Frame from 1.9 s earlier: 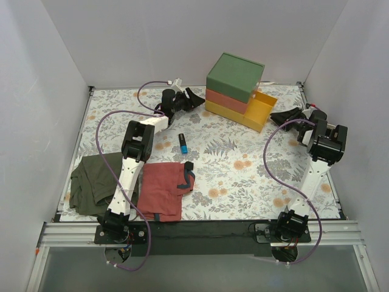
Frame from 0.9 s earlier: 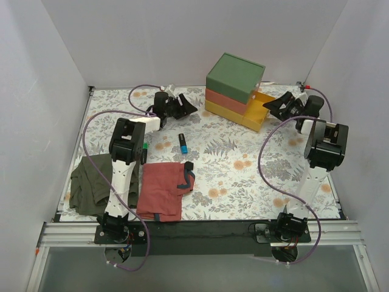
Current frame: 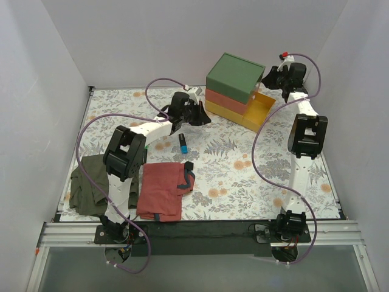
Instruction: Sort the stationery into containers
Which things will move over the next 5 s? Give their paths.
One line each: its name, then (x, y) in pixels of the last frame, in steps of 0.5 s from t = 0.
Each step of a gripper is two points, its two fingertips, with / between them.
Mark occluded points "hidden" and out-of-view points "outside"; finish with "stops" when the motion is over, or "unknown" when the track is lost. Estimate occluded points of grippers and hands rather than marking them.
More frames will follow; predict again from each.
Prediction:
green-topped drawer cabinet: (233, 87) (233, 87) (233, 87) (232, 87) (231, 87) (229, 87) (226, 86) (226, 86) (226, 86) (215, 91) (204, 96)
yellow drawer: (257, 111) (257, 111) (257, 112) (256, 112) (254, 112) (252, 111) (249, 111) (250, 111) (250, 111) (231, 121) (211, 132)
robot's left gripper: (209, 120)/(211, 120) (209, 114)/(211, 114) (206, 107)/(208, 108) (207, 104)/(208, 104) (208, 108)/(210, 109) (202, 103)/(203, 103) (183, 99)/(185, 99) (192, 103)/(194, 103) (192, 115)/(193, 115) (186, 111)/(187, 111) (179, 103)/(180, 103)
robot's right gripper: (263, 80)/(266, 80) (260, 84)/(261, 84) (259, 90)/(260, 90) (267, 77)/(268, 77) (256, 82)/(257, 82) (251, 91)/(252, 91) (256, 88)/(257, 88) (261, 68)/(271, 66) (249, 81)/(257, 78) (246, 80)/(253, 78) (226, 91)/(231, 88)

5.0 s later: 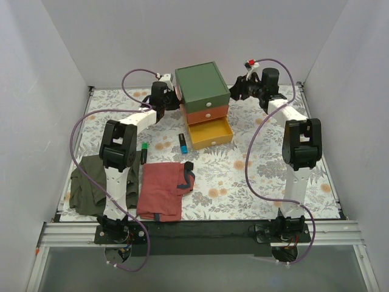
black marker with green cap: (144, 153) (144, 153) (144, 153) (144, 153) (144, 153) (145, 152) (156, 124) (176, 128) (193, 137) hidden (198, 142)
robot's left gripper: (179, 102)/(181, 102) (178, 99)/(181, 98) (158, 118)/(169, 118) (139, 143)/(151, 143) (140, 145)/(148, 146) (142, 148)/(148, 149) (156, 110)/(161, 114) (190, 125)/(190, 131) (202, 134)/(201, 140) (204, 130)/(203, 141) (168, 104)/(185, 118)
robot's right gripper: (225, 92)/(231, 90) (226, 98)/(233, 95) (241, 108)/(255, 103) (242, 114)/(256, 108) (242, 117)/(256, 112) (242, 119)/(257, 114) (247, 117)/(262, 112) (251, 120)/(267, 114) (254, 123)/(271, 117) (255, 126)/(271, 121) (256, 128)/(271, 123)

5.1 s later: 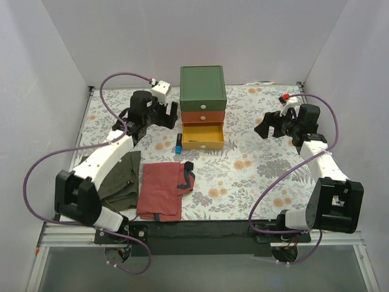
yellow drawer: (203, 136) (203, 136) (204, 136) (205, 136) (205, 136) (205, 136) (205, 136) (205, 136) (205, 136) (205, 134) (203, 127)
black marker with blue cap: (179, 144) (179, 144) (179, 144) (178, 144) (175, 127) (183, 122) (202, 133) (203, 137) (204, 131) (204, 131) hidden
robot's left gripper: (160, 111)/(178, 118) (162, 151)/(174, 149) (172, 149)/(183, 148) (173, 149)/(178, 149) (163, 141)/(168, 142) (174, 125)/(177, 130) (194, 131)/(195, 137) (194, 120)/(197, 131) (153, 106)/(155, 106) (150, 122)/(151, 122) (150, 122)/(152, 122)
robot's right gripper: (255, 128)/(271, 124) (255, 129)/(270, 125) (256, 129)/(272, 125) (258, 130)/(274, 126) (259, 132)/(275, 129) (259, 132)/(275, 129) (259, 134)/(275, 131) (258, 136)/(274, 133) (225, 146)/(225, 146) (213, 147)/(213, 147) (209, 131)/(209, 131)

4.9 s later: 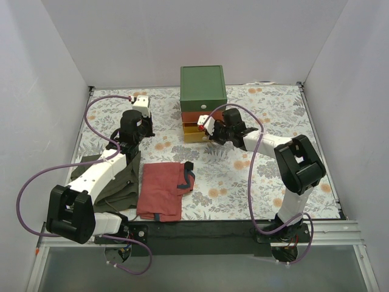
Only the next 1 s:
yellow drawer: (204, 129) (203, 119) (203, 119)
robot's left gripper: (150, 122)/(152, 122) (151, 123)/(152, 123) (136, 124)/(154, 124)
robot's right gripper: (210, 136)/(210, 136) (207, 122)/(207, 122) (226, 132)/(241, 118)

